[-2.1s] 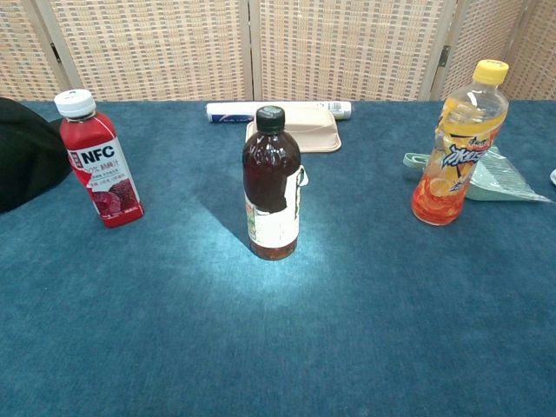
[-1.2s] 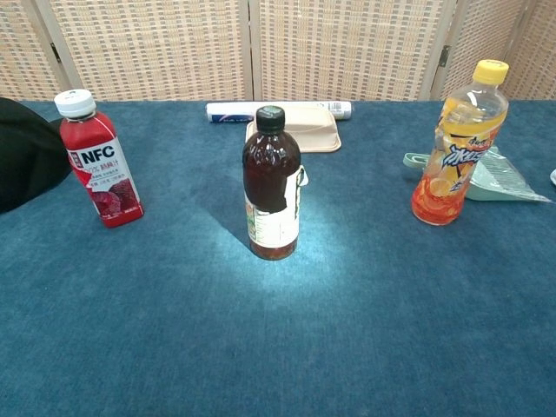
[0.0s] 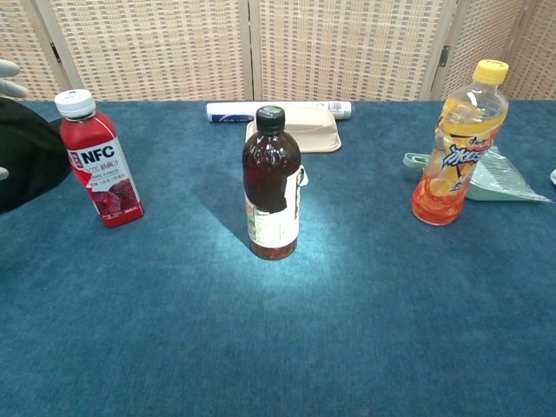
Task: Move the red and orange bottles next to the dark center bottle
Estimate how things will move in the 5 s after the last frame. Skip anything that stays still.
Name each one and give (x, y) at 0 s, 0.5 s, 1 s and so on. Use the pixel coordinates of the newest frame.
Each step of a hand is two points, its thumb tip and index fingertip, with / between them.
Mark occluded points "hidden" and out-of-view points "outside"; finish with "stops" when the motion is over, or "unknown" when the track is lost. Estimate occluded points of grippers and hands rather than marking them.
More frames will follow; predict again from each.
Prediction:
red NFC juice bottle: (100, 162) (100, 162) (100, 162) (102, 161) (105, 160) (102, 161) (98, 158) (98, 164) (114, 175) (139, 177) (158, 185)
left robot hand: (7, 174)/(18, 69) (45, 184)/(54, 94) (78, 188)/(83, 116) (99, 183)/(100, 124) (108, 182)/(106, 129) (111, 171)/(105, 128) (113, 153)/(99, 119) (116, 167)/(111, 123) (133, 185)/(132, 133) (157, 189)/(157, 136) (173, 196)/(172, 136)

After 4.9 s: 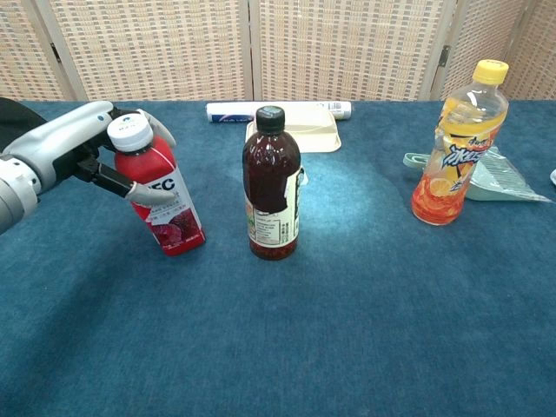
left robot hand: (174, 197)/(174, 144) (172, 193)/(165, 101) (123, 190)/(123, 89) outside outside outside outside outside outside outside outside
right robot hand: outside outside outside outside outside outside (532, 145)/(532, 59) (472, 165)/(474, 94) (443, 176)/(445, 121) (444, 167)/(440, 129) (425, 167)/(417, 136)

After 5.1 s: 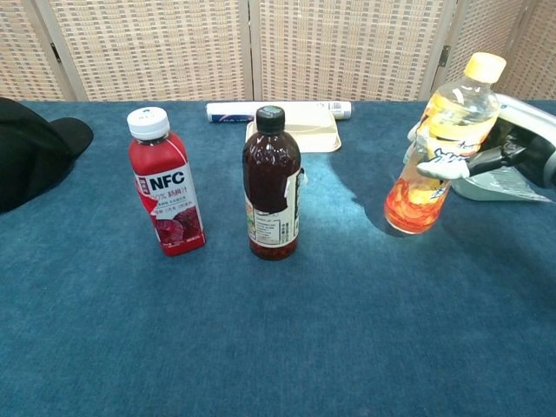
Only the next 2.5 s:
orange bottle with yellow cap: (444, 145) (403, 167) (390, 172) stops
right robot hand: (419, 169)/(410, 136) (381, 189)/(371, 157) (368, 196)/(359, 162) (371, 210)/(358, 168) (395, 207)/(374, 107) (519, 197)/(491, 96)

